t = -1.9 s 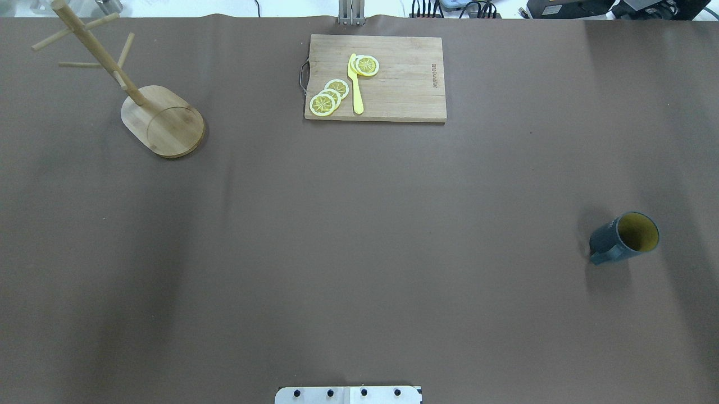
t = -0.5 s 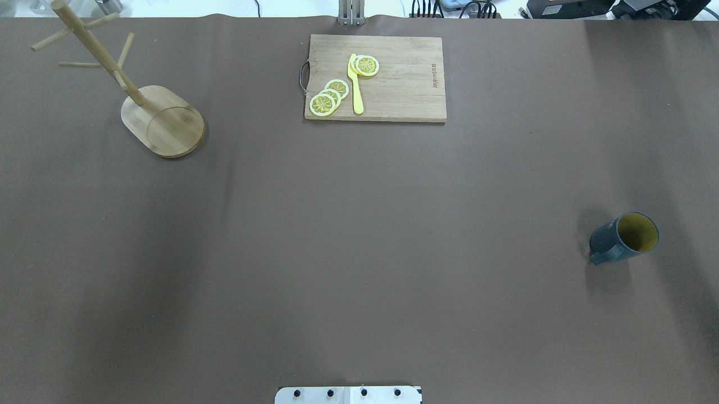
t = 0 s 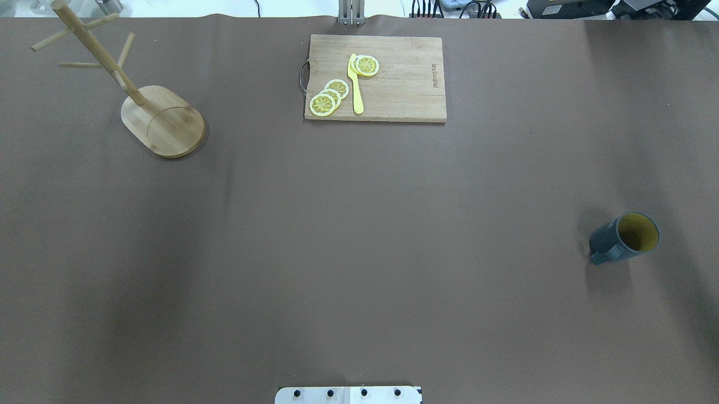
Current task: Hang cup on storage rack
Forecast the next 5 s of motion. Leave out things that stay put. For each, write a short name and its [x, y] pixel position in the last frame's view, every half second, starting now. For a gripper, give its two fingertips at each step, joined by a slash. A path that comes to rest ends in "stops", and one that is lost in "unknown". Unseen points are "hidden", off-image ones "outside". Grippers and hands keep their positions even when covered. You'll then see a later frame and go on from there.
blue mug: [624, 238] [624, 238] [624, 238] [624, 238] [624, 238] [617, 226] [602, 197] [553, 183] [473, 183] [404, 184] [358, 192]
robot's right gripper: outside outside [683, 179]/outside [643, 218]/[683, 207] [633, 232]/[667, 222] [643, 229]/[646, 228] [642, 200]/[644, 199] [575, 172]/[577, 173] [485, 177]/[487, 178] [421, 196]/[422, 198] [375, 201]/[376, 203]

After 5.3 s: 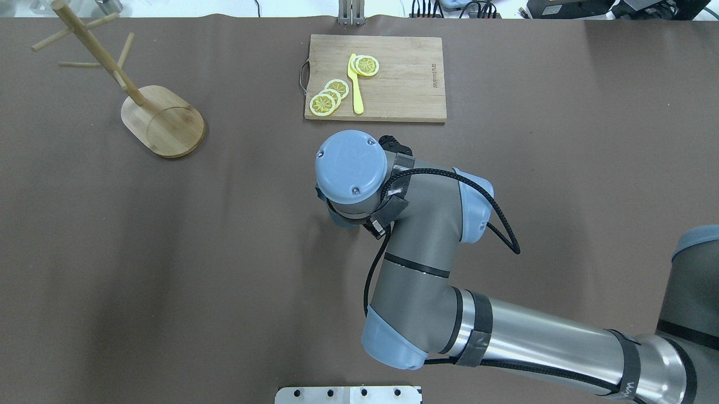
robot's left gripper: outside outside outside outside [10, 124]/[43, 141] [145, 144]/[177, 161] [237, 155]/[268, 171] [264, 162]/[294, 180] [282, 192]/[311, 212] [284, 197]/[312, 218] [286, 204]/[315, 225]
robot's right gripper: [360, 214]/[361, 216] [346, 217]/[350, 222] [357, 175]/[384, 193] [456, 130]/[502, 141] [562, 120]/[609, 122] [682, 127]/outside outside stops

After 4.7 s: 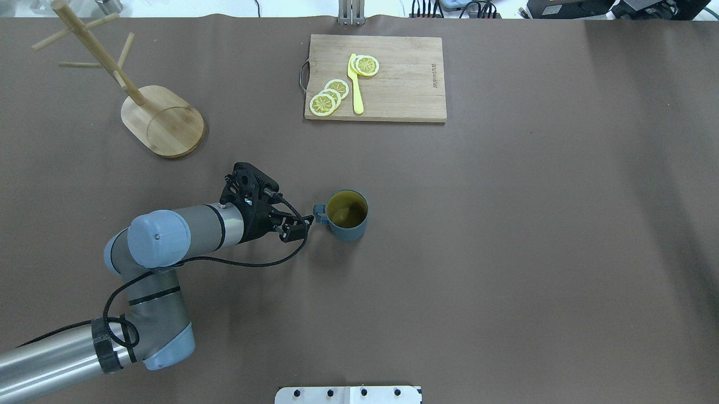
blue mug: [346, 215] [346, 215] [346, 215] [346, 215] [346, 215] [343, 214] [339, 201] [331, 177] [289, 111] [243, 67] [203, 44]
robot's left gripper: [283, 198]/[312, 219] [291, 211]/[320, 232] [302, 216]/[327, 235] [309, 211]/[323, 222] [315, 207]/[326, 215] [317, 206]/[323, 210] [319, 204]/[321, 205] [311, 173]/[312, 174] [272, 123]/[273, 122] [247, 102]/[248, 100] [202, 61]/[201, 59]

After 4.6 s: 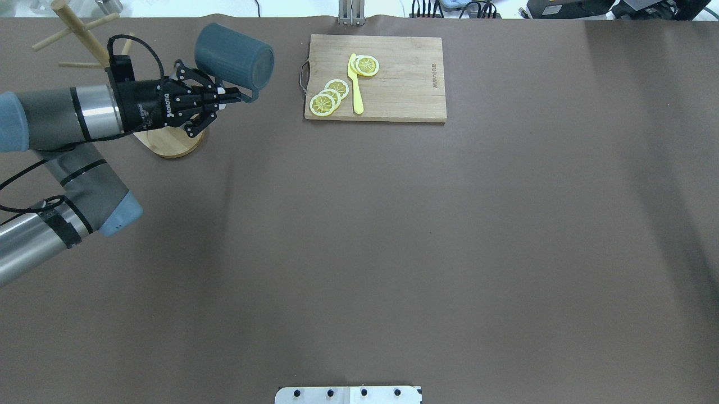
blue mug: [235, 59] [196, 40] [157, 21] [127, 10] [118, 17] [113, 22] stops
robot's left gripper: [239, 95]/[239, 93] [195, 55]/[194, 52] [170, 35]/[168, 32] [159, 37]/[157, 35] [151, 44]/[150, 42] [144, 52]/[142, 50] [153, 68]/[127, 41] [162, 76]/[123, 35] [157, 74]/[113, 26] [149, 118]/[121, 82] [103, 134]/[111, 140]

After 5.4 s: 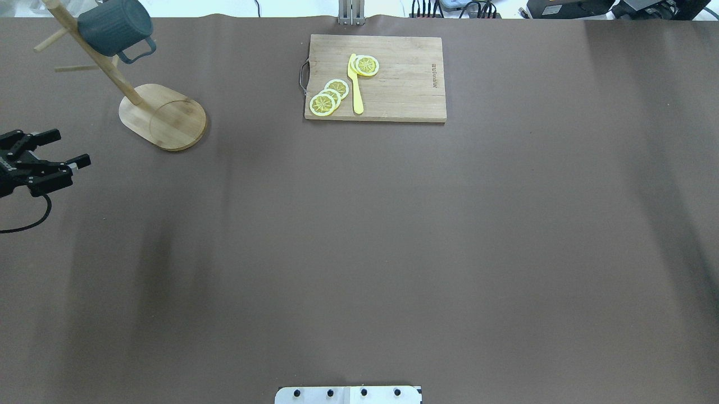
robot's left gripper: [61, 133]/[89, 157] outside outside outside outside outside outside outside stops

